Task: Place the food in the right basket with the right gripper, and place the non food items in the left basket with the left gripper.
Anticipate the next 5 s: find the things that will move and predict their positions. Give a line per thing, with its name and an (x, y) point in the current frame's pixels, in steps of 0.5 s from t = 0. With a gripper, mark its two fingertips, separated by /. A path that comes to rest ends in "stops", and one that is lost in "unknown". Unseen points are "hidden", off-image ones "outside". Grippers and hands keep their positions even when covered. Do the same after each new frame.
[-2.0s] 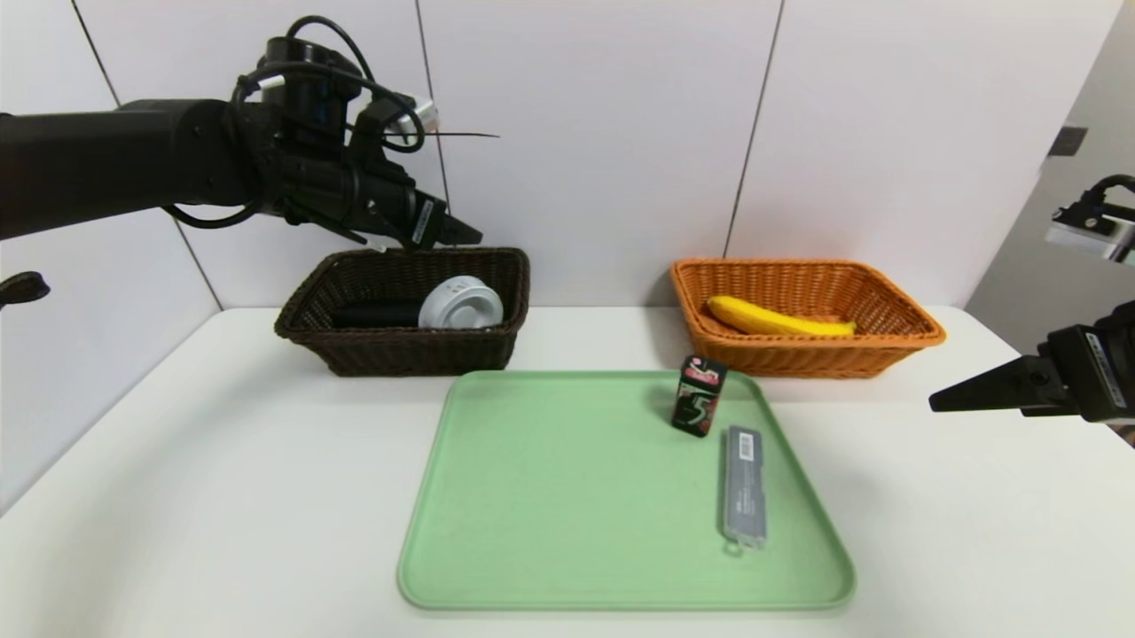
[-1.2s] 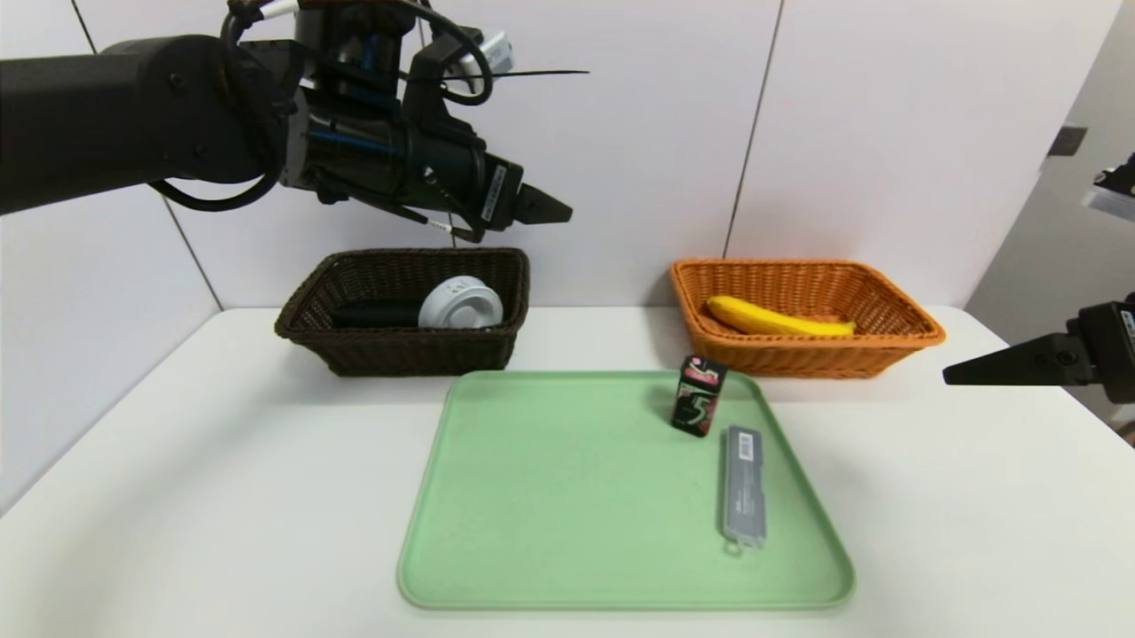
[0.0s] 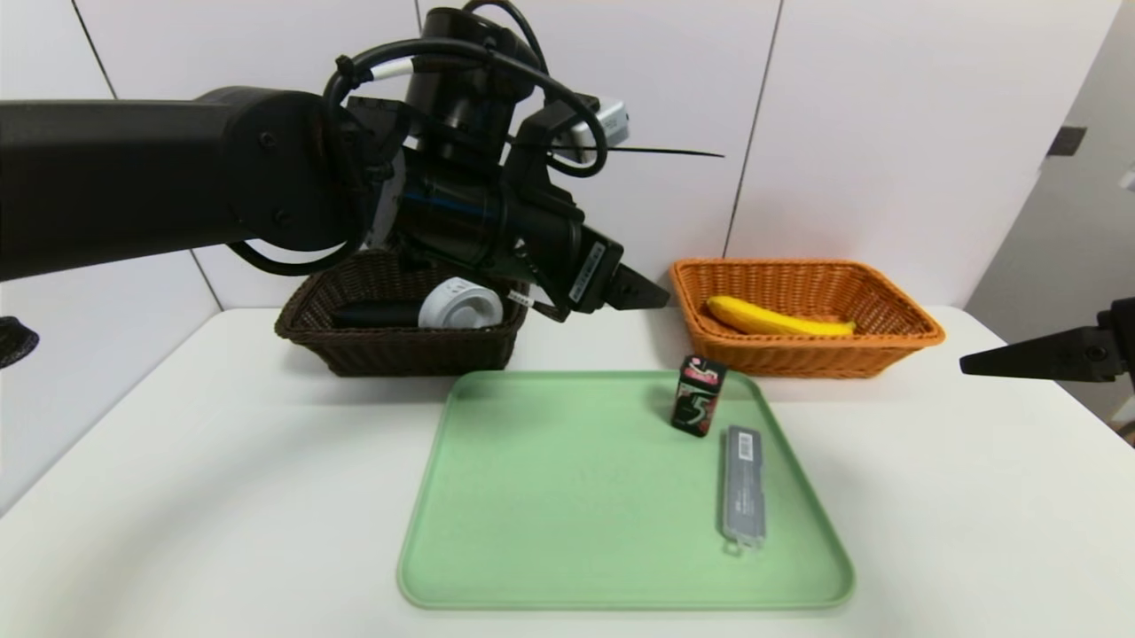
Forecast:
robot's left gripper: (591, 246)/(664, 290) (595, 284)/(669, 340) (654, 346)/(748, 411) (675, 402)/(780, 450) (696, 425)/(801, 468) (696, 456)/(793, 500) (700, 468)/(780, 506) (723, 480)/(753, 495) (723, 473)/(754, 488) (723, 468)/(759, 486) (653, 437)/(692, 457)
robot's right gripper: (971, 370)/(1053, 363) (928, 356)/(1000, 336) (918, 363)/(990, 344) (916, 378)/(989, 362) (921, 397)/(996, 380) (922, 403)/(997, 386) (925, 407)/(1001, 391) (926, 407)/(1002, 390) (929, 406)/(1005, 389) (936, 405)/(1012, 389) (944, 406)/(1020, 389)

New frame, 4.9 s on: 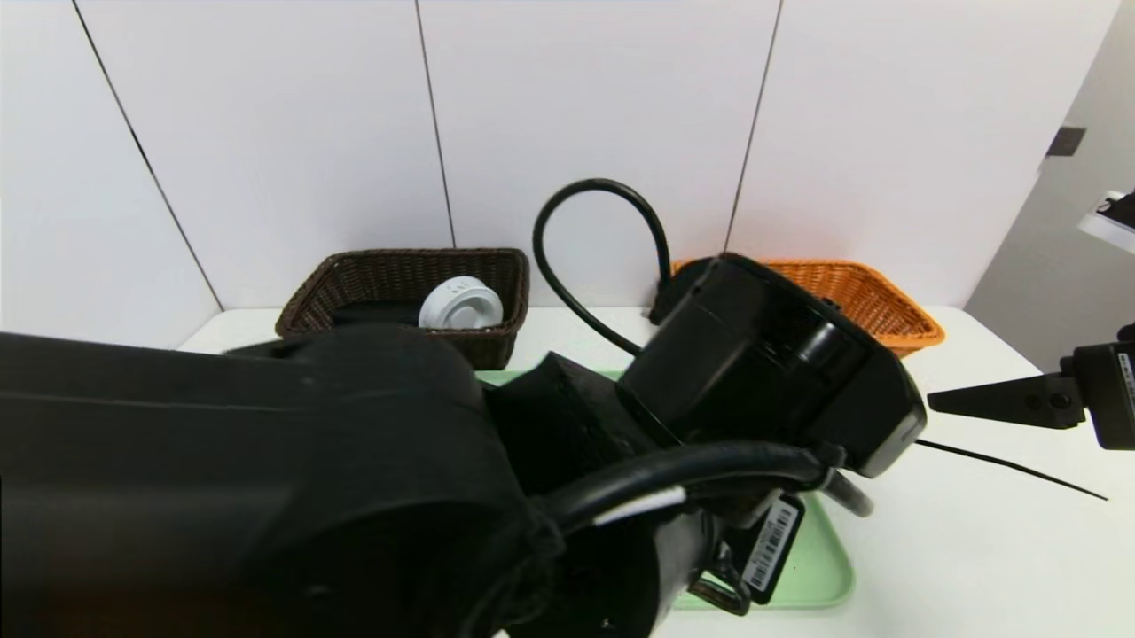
gray flat plastic case: hidden (530, 331) (422, 266) (408, 251) (395, 253) (389, 284) (391, 303) stops
robot's left gripper: (694, 459)/(736, 481) (510, 333)/(541, 344) (404, 269)/(428, 278) (380, 239)/(397, 251) (384, 249)/(399, 260) (380, 278)/(397, 289) (367, 258)/(403, 278) (378, 255)/(430, 270) (403, 296)/(461, 334) (425, 308)/(484, 359) (421, 307)/(481, 360)
robot's right gripper: (941, 405)/(1017, 389) (947, 415)/(1024, 397) (948, 419)/(1024, 401) (946, 429)/(1022, 410) (938, 420)/(1014, 402) (928, 423)/(1004, 406) (925, 420)/(1000, 402) (863, 385)/(930, 359) (781, 386)/(848, 368) (736, 391)/(807, 375) (694, 407)/(764, 388)

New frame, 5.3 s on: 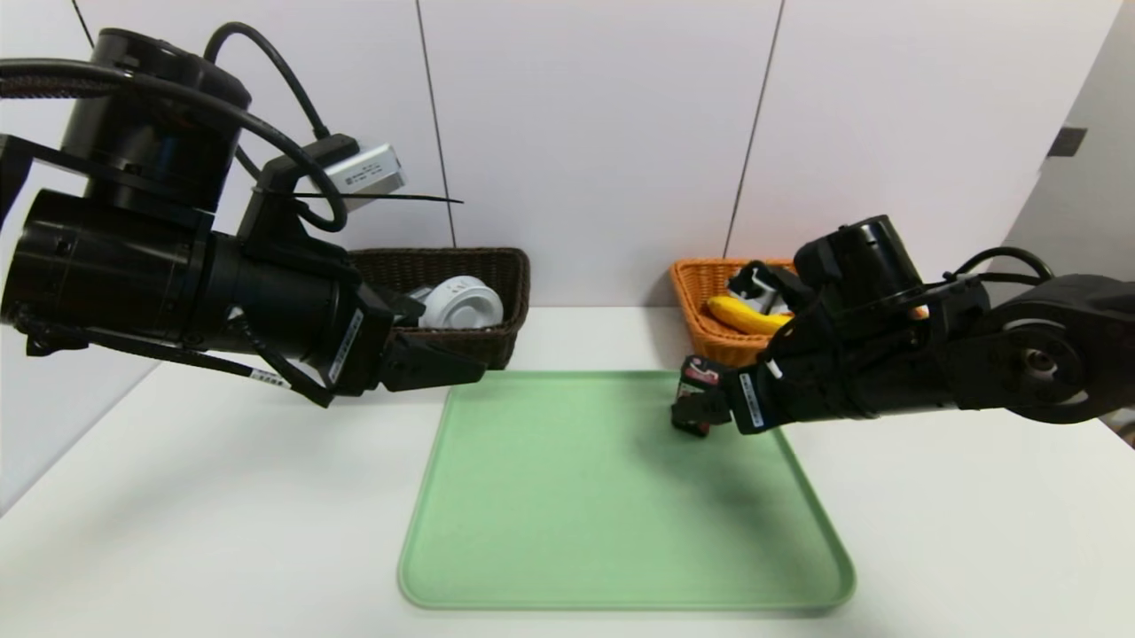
black and red gum container: (697, 395) (697, 395) (697, 395) (697, 395) (693, 394) (686, 389) (731, 334) (788, 267) (828, 237) (840, 263) (838, 292)
robot's right gripper: (683, 414)/(750, 391) (678, 419)/(736, 379) (683, 417)/(735, 375) (683, 418)/(731, 379) (697, 406)/(716, 390) (690, 404)/(708, 388) (697, 345)/(716, 330) (771, 240)/(795, 232) (835, 244)/(860, 240) (844, 267)/(870, 265) (833, 281)/(860, 279)

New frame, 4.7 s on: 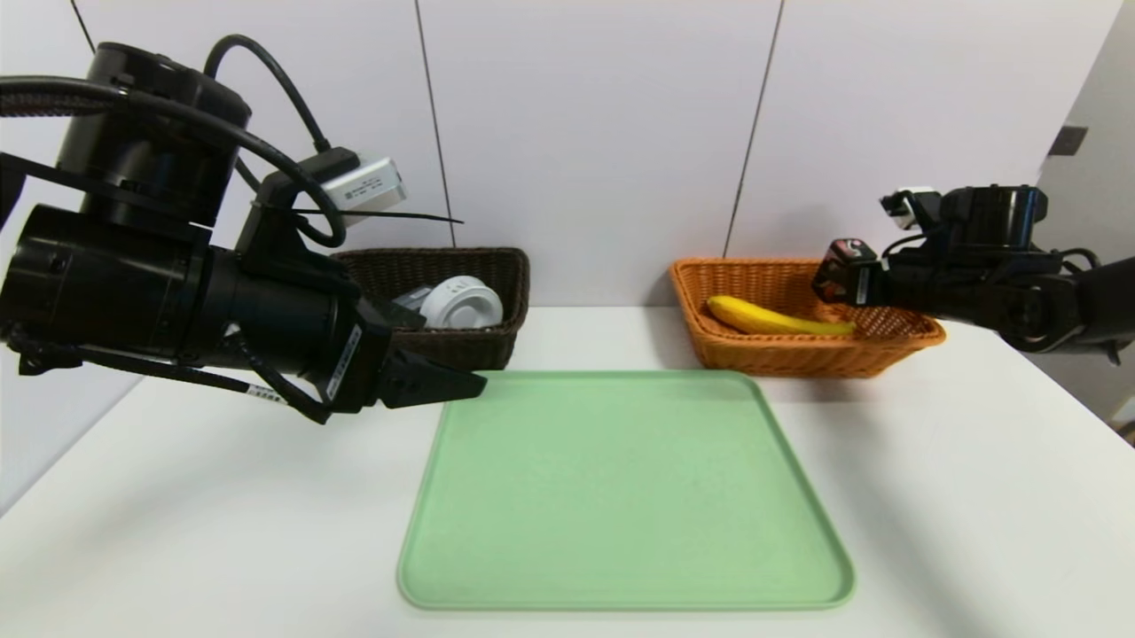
black and red gum container: (842, 273) (836, 301) stops
robot's left gripper: (420, 323)/(480, 379) (421, 325)/(480, 380) (404, 312)/(465, 363) (278, 271)/(356, 292) (109, 312)/(223, 330) outside/(70, 489) outside/(8, 624) outside outside outside outside
robot's right gripper: (838, 275)/(863, 273) (826, 283)/(866, 279) (825, 276)/(882, 271) (852, 264)/(923, 257) (989, 289)/(1091, 275) outside outside outside outside outside outside

